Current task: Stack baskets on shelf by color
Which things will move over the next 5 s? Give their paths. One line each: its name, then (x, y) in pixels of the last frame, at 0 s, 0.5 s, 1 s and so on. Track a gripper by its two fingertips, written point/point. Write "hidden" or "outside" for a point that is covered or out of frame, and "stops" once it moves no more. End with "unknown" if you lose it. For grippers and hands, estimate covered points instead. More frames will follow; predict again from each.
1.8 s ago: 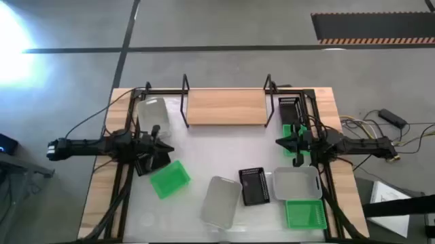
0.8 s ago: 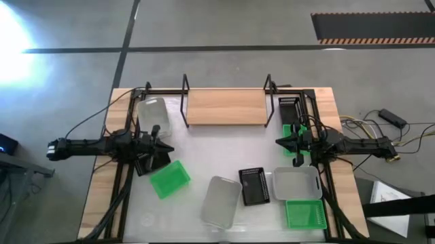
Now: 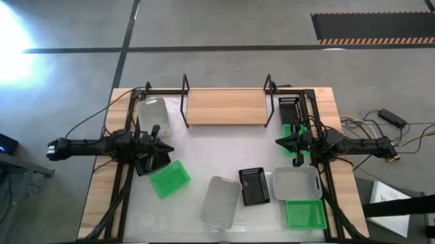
black basket: (254, 186) (254, 186) (254, 186) (254, 186) (254, 186) (254, 186) (254, 186) (254, 186) (254, 186) (255, 174) (250, 129)
robot's right gripper: (274, 143)/(274, 143) (274, 143)/(274, 143) (274, 143)/(274, 143) (277, 138)/(277, 138) (293, 127)/(293, 127) (265, 152)/(265, 152) (256, 177)/(256, 175) (257, 209)/(253, 199) (256, 207)/(254, 200) (256, 196)/(256, 196) (250, 144)/(250, 144)

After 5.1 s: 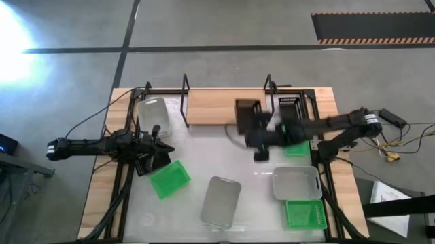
black basket: (248, 117) (256, 101) stops
robot's left gripper: (175, 151)/(175, 151) (175, 151)/(175, 151) (175, 151)/(175, 151) (175, 151)/(175, 151) (175, 151)/(175, 151) (175, 151)/(175, 151) (175, 151)/(175, 151) (167, 140)/(167, 140) (209, 178)/(209, 178) (224, 204)/(224, 205) (216, 220)/(212, 232)
robot's right gripper: (248, 132)/(248, 132) (252, 111)/(252, 111) (254, 115)/(254, 115) (254, 118)/(254, 115) (252, 117)/(252, 112) (241, 151)/(241, 146) (254, 191)/(254, 189) (262, 193)/(263, 191) (262, 193)/(263, 191) (267, 195)/(267, 193) (267, 196)/(267, 194)

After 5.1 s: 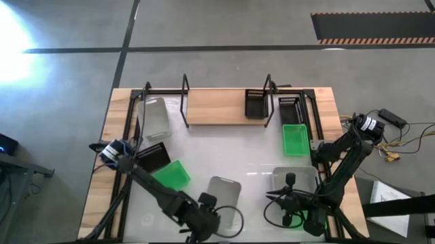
translucent gray basket: (221, 202) (222, 200) (225, 190) (227, 183) (229, 144) (223, 107) (224, 101) (227, 102) stops
robot's left gripper: (214, 220)/(210, 232) (218, 213)/(216, 223) (220, 211)/(220, 211) (227, 201)/(227, 201) (230, 164)/(230, 164) (227, 117)/(227, 117) (226, 114)/(226, 114) (227, 116)/(227, 116) (229, 114)/(229, 114) (227, 112)/(228, 116) (211, 130)/(211, 135)
robot's right gripper: (267, 196)/(267, 194) (266, 193)/(266, 191) (265, 193)/(265, 191) (260, 195)/(260, 193) stops

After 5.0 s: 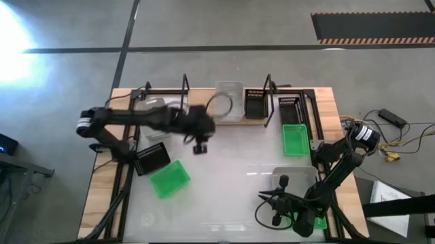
green basket: (170, 180) (170, 180) (170, 180) (170, 180) (175, 184) (206, 165) (204, 114) (196, 102) (200, 105) stops
robot's left gripper: (211, 130)/(211, 135) (188, 184)/(186, 190) (171, 191)/(169, 198) (160, 186)/(156, 195) (180, 203)/(180, 204) (214, 178)/(214, 178) (215, 126)/(215, 126) (207, 113)/(207, 113) (208, 117)/(208, 117) (209, 115)/(209, 117) (210, 111)/(211, 116)
robot's right gripper: (259, 195)/(259, 193) (257, 193)/(258, 191) (252, 184)/(253, 182) stops

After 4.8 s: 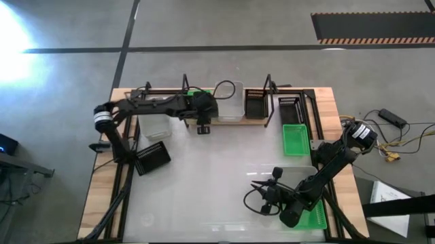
translucent gray basket: (297, 183) (297, 183) (297, 183) (297, 183) (297, 183) (297, 183) (297, 183) (289, 180) (260, 171) (229, 146) (224, 96)
robot's left gripper: (210, 111)/(210, 116) (213, 129)/(213, 134) (224, 181)/(223, 188) (229, 192)/(228, 198) (228, 192)/(227, 198) (229, 192)/(228, 198) (228, 191)/(227, 197) (227, 191)/(227, 197) (222, 200)/(222, 206) (216, 200)/(216, 206) (216, 200)/(216, 206)
robot's right gripper: (251, 183)/(252, 182) (251, 193)/(251, 191) (268, 198)/(268, 195) (292, 222)/(296, 215) (294, 228)/(299, 222) (282, 210)/(286, 204) (271, 190)/(278, 182) (272, 189)/(275, 186) (252, 206)/(252, 206) (231, 169)/(231, 169) (230, 113)/(230, 113)

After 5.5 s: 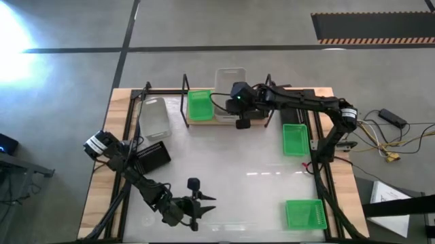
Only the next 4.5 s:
translucent gray basket: (230, 89) (230, 94) (230, 98) stops
green basket: (296, 140) (296, 140) (296, 140) (296, 140) (296, 140) (296, 140) (296, 140) (296, 140) (295, 140) (281, 148)
robot's left gripper: (216, 200)/(216, 206) (216, 200)/(216, 206) (216, 200)/(216, 206) (216, 200)/(216, 206) (216, 198)/(216, 205) (189, 178)/(189, 184) (179, 175)/(181, 181) (218, 198)/(218, 204) (226, 196)/(227, 202) (226, 196)/(226, 202)
robot's right gripper: (231, 106)/(231, 106) (230, 109)/(230, 109) (232, 111)/(232, 107) (230, 111)/(231, 109) (234, 142)/(234, 142) (262, 182)/(262, 182) (270, 179)/(270, 179) (292, 154)/(293, 151) (289, 154)/(289, 152) (276, 162)/(276, 162)

